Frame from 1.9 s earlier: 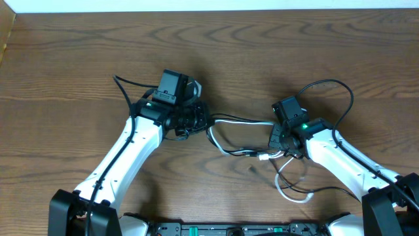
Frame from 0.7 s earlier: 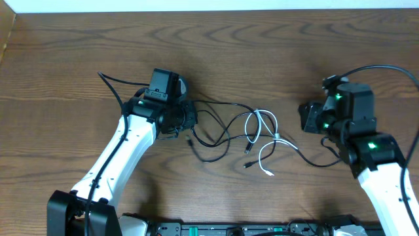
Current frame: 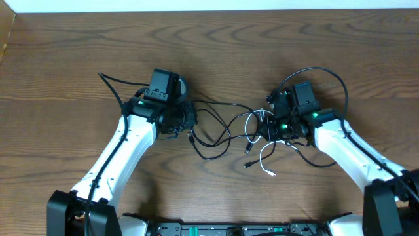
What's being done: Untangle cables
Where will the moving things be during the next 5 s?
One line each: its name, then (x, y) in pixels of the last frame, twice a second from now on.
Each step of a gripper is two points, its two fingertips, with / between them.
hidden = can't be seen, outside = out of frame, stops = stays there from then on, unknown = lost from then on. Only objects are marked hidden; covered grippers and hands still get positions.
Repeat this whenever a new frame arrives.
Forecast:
white cable: (266, 136) (284, 126) (319, 134) (329, 131) (322, 125) (318, 126) (318, 126) (320, 117) (358, 110) (401, 108) (405, 121)
black USB cable: (245, 132) (230, 131) (213, 128) (206, 125) (208, 125) (212, 126) (217, 126) stops
black cable: (226, 134) (214, 135) (202, 134) (197, 132) (200, 132) (204, 131) (207, 131) (208, 131) stops
robot's left gripper: (193, 119)/(194, 119) (169, 125)/(170, 125) (146, 125)/(147, 125) (154, 125)/(155, 124) (157, 125)/(158, 124) (167, 125)/(168, 124) (175, 125)/(176, 124) stops
robot's right gripper: (258, 131)/(261, 130) (288, 126)/(288, 126) (397, 101)/(397, 101) (409, 105)/(410, 106) (354, 108)/(372, 122) (316, 129)/(333, 138) (305, 136)/(311, 139) (314, 116)/(314, 116) (416, 79)/(416, 79) outside outside

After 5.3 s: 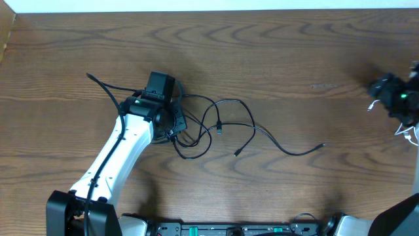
black USB cable: (217, 126) (255, 136) (261, 136) (265, 136) (266, 136) (269, 135) (256, 133) (241, 133) (219, 135) (209, 127) (201, 115)
black cable: (211, 129) (244, 144) (252, 149) (254, 149) (255, 147) (262, 144) (267, 143) (278, 142) (311, 144) (326, 103) (358, 64)
robot's left gripper: (176, 126)/(177, 126) (217, 132)/(218, 132) (227, 134)/(228, 134) (233, 130)/(234, 130) (226, 127)/(228, 128) (223, 125)/(228, 128) (224, 121)/(227, 122) (182, 135)/(183, 135) (144, 134)/(145, 134) (137, 137)/(138, 137) (137, 137)/(138, 136)
robot's right gripper: (368, 85)/(389, 102) (275, 117)/(296, 115) (238, 136)/(255, 124) (244, 130)/(245, 130) (255, 127)/(255, 127) (254, 130)/(254, 130) (253, 131)/(253, 131) (295, 113)/(295, 113) (359, 123)/(359, 123) (376, 72)/(376, 72) outside

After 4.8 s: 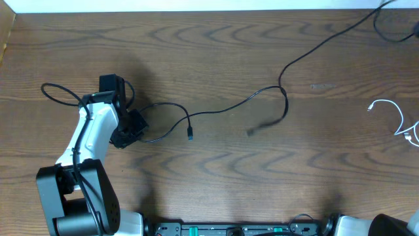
black USB cable: (200, 115) (202, 114) (204, 114) (230, 111) (255, 108) (267, 107) (268, 107) (268, 107) (261, 115) (288, 101) (371, 128)
black cable: (350, 49) (370, 86) (390, 123) stops
robot's left gripper: (137, 137)/(138, 136) (137, 137)/(138, 136) (137, 137)/(138, 137) (142, 132)/(143, 131) (225, 132)/(226, 132) (227, 140)/(228, 140) (228, 140)/(228, 140) (227, 142)/(228, 142) (223, 142)/(227, 143) (217, 141)/(224, 143) (217, 142)/(224, 144)
robot's right gripper: outside outside outside outside (342, 72)/(369, 84) (261, 104)/(283, 109) (239, 104)/(254, 108) (254, 103)/(257, 105) (248, 115)/(248, 115) (300, 69)/(300, 69) outside

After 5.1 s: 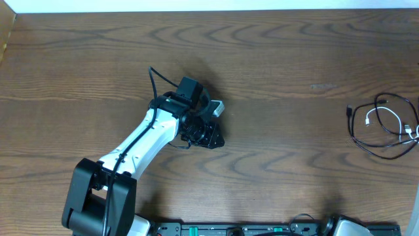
black USB cable: (390, 136) (386, 119) (376, 123) (371, 125) (371, 125) (371, 125) (372, 119) (398, 82) (390, 93) (384, 102) (384, 102)
robot's right gripper: outside outside (378, 71)/outside (338, 91)/(368, 99) (322, 124)/(347, 139) (319, 131)/(330, 139) (326, 116)/(326, 116) outside outside outside (393, 61)/(416, 73)

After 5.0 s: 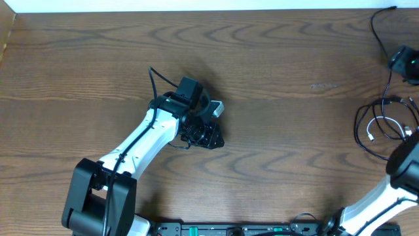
white cable: (395, 131) (395, 131) (398, 115) (399, 109) (398, 110) (397, 114) (399, 117) stops
black USB cable: (384, 102) (382, 102) hidden hidden hidden (390, 87) (368, 114) (362, 120) stops
robot's left gripper: (217, 143)/(223, 144) (217, 142)/(224, 144) (217, 142)/(224, 144) (217, 142)/(224, 144) (217, 142)/(224, 144) (217, 142)/(224, 144) (217, 142)/(224, 144) (221, 129)/(229, 131) (172, 135)/(191, 135) (150, 158)/(171, 155) (142, 160)/(171, 156)
robot's right gripper: (393, 61)/(416, 73) (381, 79)/(381, 79) outside outside outside outside (405, 69)/outside (359, 80)/(389, 95) (312, 109)/(344, 114) (308, 134)/(335, 139) (300, 142)/(335, 143)

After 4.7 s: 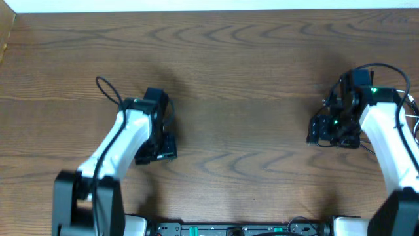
robot's left gripper: (150, 162)/(171, 159) (131, 154)/(165, 150) (125, 158)/(160, 154) (125, 158)/(160, 154) (125, 158)/(160, 154) (125, 158)/(160, 154) (125, 158)/(160, 154) (125, 158)/(160, 154) (125, 158)/(160, 154) (125, 158)/(160, 154) (120, 160)/(154, 155)
robot's right gripper: (308, 141)/(333, 145) (305, 142)/(342, 142) (311, 155)/(349, 156) (311, 157)/(349, 158) (322, 142)/(360, 145) (326, 126)/(363, 128) (322, 125)/(361, 125) (310, 133)/(347, 130) stops

